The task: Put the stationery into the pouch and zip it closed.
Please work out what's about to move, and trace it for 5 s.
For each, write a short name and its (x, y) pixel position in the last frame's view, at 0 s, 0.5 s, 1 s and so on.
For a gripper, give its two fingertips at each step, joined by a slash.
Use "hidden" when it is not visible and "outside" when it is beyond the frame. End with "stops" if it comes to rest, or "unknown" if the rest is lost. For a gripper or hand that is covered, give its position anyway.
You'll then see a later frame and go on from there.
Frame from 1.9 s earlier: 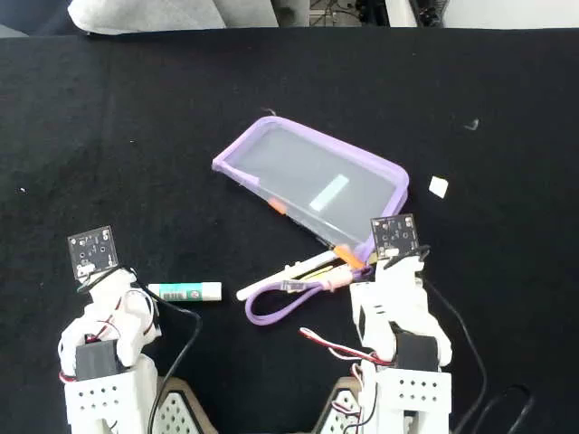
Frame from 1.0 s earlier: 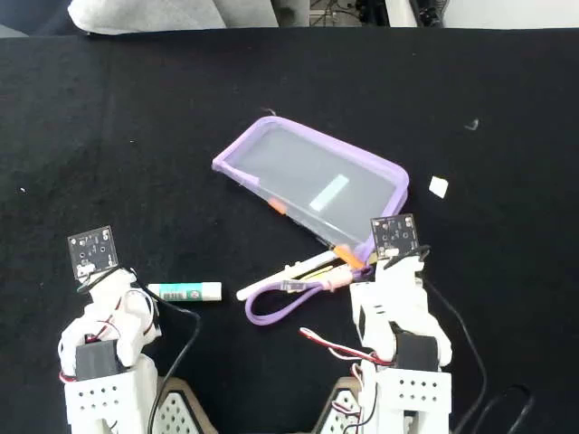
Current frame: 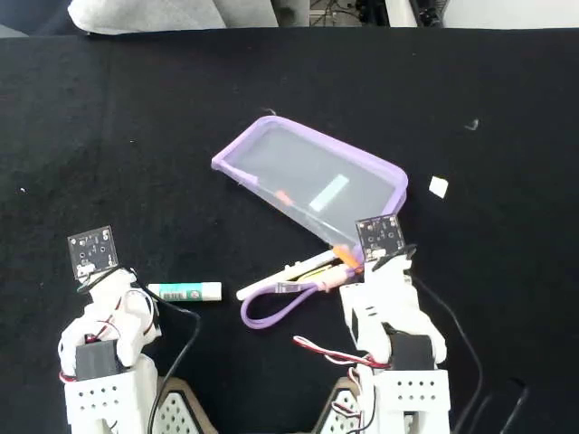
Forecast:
left gripper: (147, 298)/(142, 304) (147, 298)/(142, 304) (147, 298)/(142, 304) (147, 298)/(142, 304) (147, 298)/(142, 304) (161, 297)/(154, 302) (173, 296)/(165, 298) (188, 279)/(178, 283) (209, 240)/(195, 250) (247, 220)/(239, 229) (253, 178)/(244, 198)
right gripper: (364, 277)/(373, 276) (365, 277)/(374, 276) (384, 257)/(400, 255) (379, 222)/(410, 218) (369, 215)/(409, 210) (378, 206)/(413, 210) (381, 204)/(412, 211) (384, 204)/(407, 210) (389, 203)/(400, 207) stops

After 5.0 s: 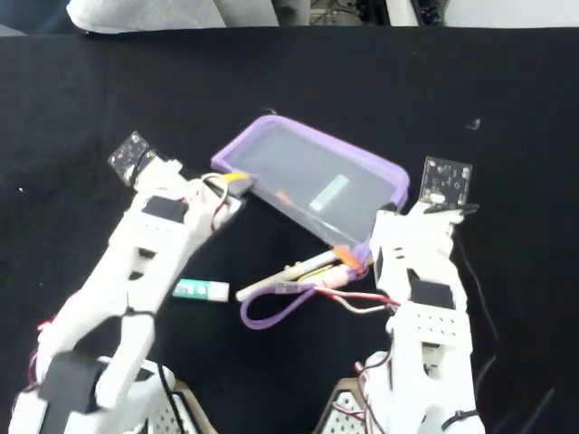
translucent purple zip pouch: (313, 184) (314, 182) (314, 181) (313, 182) (312, 182) (313, 182) (314, 181) (308, 184) (301, 188) (295, 190) (295, 190)
left gripper: (253, 178)/(244, 198) (270, 164)/(255, 194) (282, 155)/(264, 191) (279, 168)/(266, 188) (277, 168)/(263, 188) (278, 164)/(265, 185) (276, 159)/(265, 173) (242, 155)/(235, 165) (203, 146)/(199, 156) (172, 138)/(169, 147) (139, 137)/(137, 146)
right gripper: (390, 203)/(399, 207) (390, 201)/(399, 205) (391, 199)/(399, 203) (391, 198)/(399, 203) (391, 198)/(399, 203) (391, 198)/(399, 203) (391, 198)/(399, 203) (389, 199)/(400, 203) (376, 209)/(395, 209) (347, 235)/(376, 225) (302, 284)/(322, 264)

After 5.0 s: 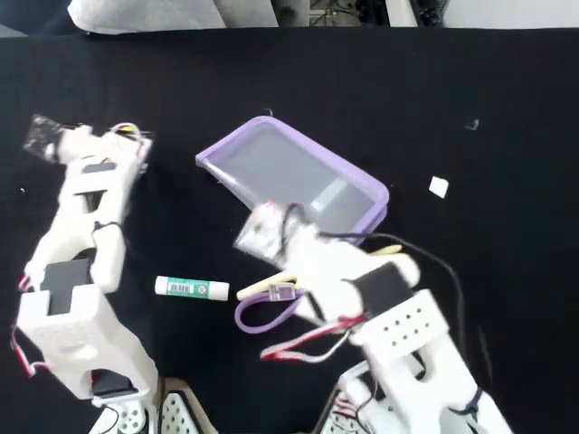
translucent purple zip pouch: (295, 190) (295, 190) (295, 190) (295, 190) (295, 190) (295, 191) (294, 189) (275, 175) (269, 165) (271, 156) (274, 147)
left gripper: (139, 137)/(137, 146) (77, 151)/(77, 160) (60, 147)/(60, 156) (59, 146)/(59, 155) (59, 146)/(59, 155) (59, 146)/(59, 155) (59, 146)/(59, 155) (67, 142)/(65, 151) (77, 119)/(71, 128) (89, 83)/(77, 90) (101, 47)/(83, 52)
right gripper: (302, 284)/(322, 264) (270, 319)/(282, 293) (252, 342)/(257, 308) (244, 335)/(252, 301) (246, 331)/(256, 300) (251, 317)/(255, 307) (241, 263)/(247, 254) (255, 164)/(266, 154) (265, 112)/(281, 101) (272, 91)/(293, 81) (279, 71)/(306, 60)

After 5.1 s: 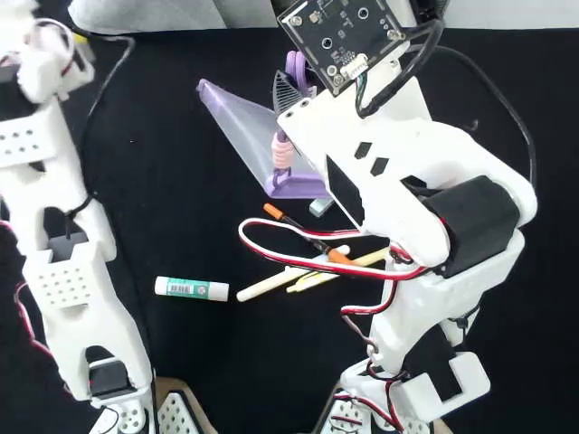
translucent purple zip pouch: (274, 147) (276, 147) (286, 148) (284, 148) (279, 149) (259, 153) (262, 155) (268, 166) (272, 175) (275, 176) (280, 177)
left gripper: (87, 35)/(63, 38) (75, 11)/(26, 17) (132, 68)/(80, 76) (179, 123)/(145, 120) (218, 178)/(192, 163) (220, 207)/(204, 185) (243, 224)/(232, 201) (260, 233)/(250, 210) (268, 236)/(259, 212) (270, 235)/(261, 211) (278, 231)/(269, 208)
right gripper: (279, 71)/(306, 60) (284, 69)/(311, 58) (305, 61)/(332, 52) (305, 61)/(332, 52) (290, 68)/(316, 58) (238, 90)/(261, 79) (247, 127)/(269, 119) (257, 180)/(282, 165) (246, 212)/(271, 193) (219, 249)/(242, 225) (192, 277)/(211, 250)

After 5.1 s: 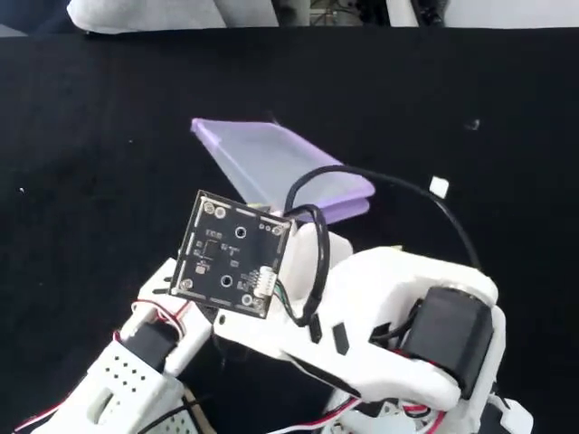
translucent purple zip pouch: (280, 177) (287, 177) (287, 178) (282, 180) (267, 164) (246, 137) (204, 109) (152, 95) (146, 109) (164, 141) (182, 173)
left gripper: (280, 230)/(271, 207) (280, 228)/(271, 206) (279, 226)/(271, 202) (279, 226)/(269, 196) (268, 213)/(259, 186) (251, 194)/(244, 172) (216, 168)/(208, 154) (173, 146)/(160, 137) (173, 149)/(159, 141) (198, 163)/(189, 153) (223, 176)/(218, 166)
right gripper: (187, 282)/(204, 254) (180, 299)/(193, 270) (174, 312)/(184, 282) (169, 322)/(178, 292) (195, 299)/(208, 272) (241, 255)/(261, 233) (288, 214)/(312, 196) (326, 156)/(348, 142) (348, 88)/(370, 78) (373, 54)/(392, 47) (398, 19)/(414, 15)

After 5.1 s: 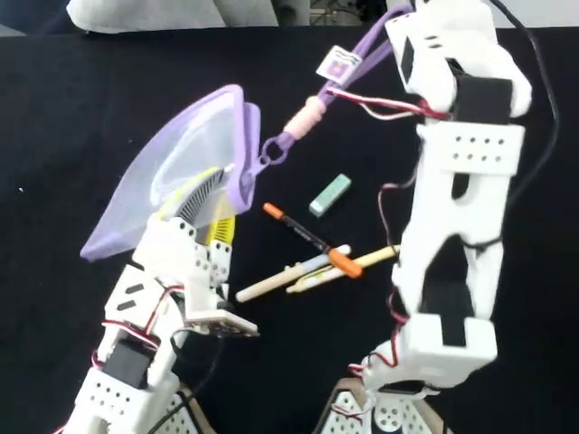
translucent purple zip pouch: (185, 179) (194, 194) (202, 209) (210, 224) (231, 217) (233, 212) (229, 197) (226, 195) (224, 192) (215, 178) (210, 170)
orange and black marker: (313, 241) (313, 241) (313, 241) (313, 241) (313, 241) (313, 241) (313, 241) (313, 241) (315, 238) (326, 224) (326, 223)
left gripper: (228, 179)/(224, 168) (241, 185)/(235, 175) (253, 191)/(245, 181) (266, 197)/(255, 187) (279, 198)/(267, 185) (273, 193)/(262, 181) (262, 186)/(250, 174) (259, 185)/(248, 173) (258, 184)/(245, 172) (254, 184)/(240, 169) (250, 181)/(233, 165)
right gripper: (403, 13)/(419, 9) (386, 27)/(401, 24) (370, 42)/(383, 39) (354, 56)/(365, 54) (365, 81)/(375, 80) (386, 79)/(396, 80) (394, 64)/(405, 64) (353, 37)/(377, 31) (329, 29)/(379, 12) (366, 22)/(423, 8) (281, 44)/(334, 24)

